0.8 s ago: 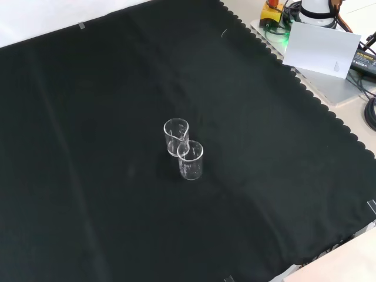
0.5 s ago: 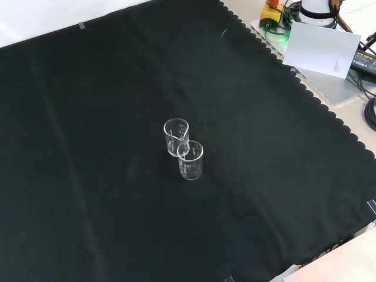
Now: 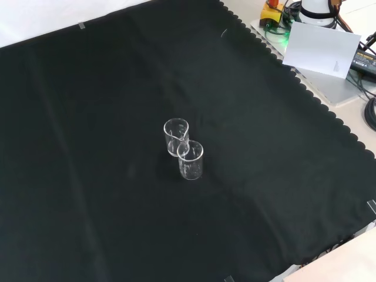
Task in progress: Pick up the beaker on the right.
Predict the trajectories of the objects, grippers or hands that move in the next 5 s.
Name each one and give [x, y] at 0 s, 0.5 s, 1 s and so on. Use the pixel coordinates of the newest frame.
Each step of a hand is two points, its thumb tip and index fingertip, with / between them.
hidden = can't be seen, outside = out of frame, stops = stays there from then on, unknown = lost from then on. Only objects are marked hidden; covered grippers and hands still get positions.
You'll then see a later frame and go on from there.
white five-fingered robot hand: outside outside outside [182, 41]/[142, 34] [182, 59]/[141, 55] [182, 77]/[140, 77] [182, 94]/[141, 98] [187, 100]/[147, 107] [192, 107]/[152, 116] [194, 113]/[155, 123] [197, 120]/[158, 130]

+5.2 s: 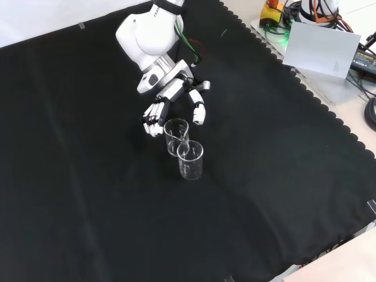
clear glass beaker: [177, 137] [177, 137] [177, 137] [177, 137] [177, 137] [177, 136] [176, 135] [175, 134] [174, 129] [173, 120] [175, 112]
white five-fingered robot hand: [197, 123]/[159, 133] [195, 126]/[157, 135] [194, 128]/[157, 137] [195, 130]/[159, 139] [194, 133]/[160, 141] [192, 135]/[160, 142] [192, 135]/[162, 141] [191, 135]/[163, 141] [190, 132]/[164, 136] [189, 124]/[162, 126] [191, 117]/[164, 120]

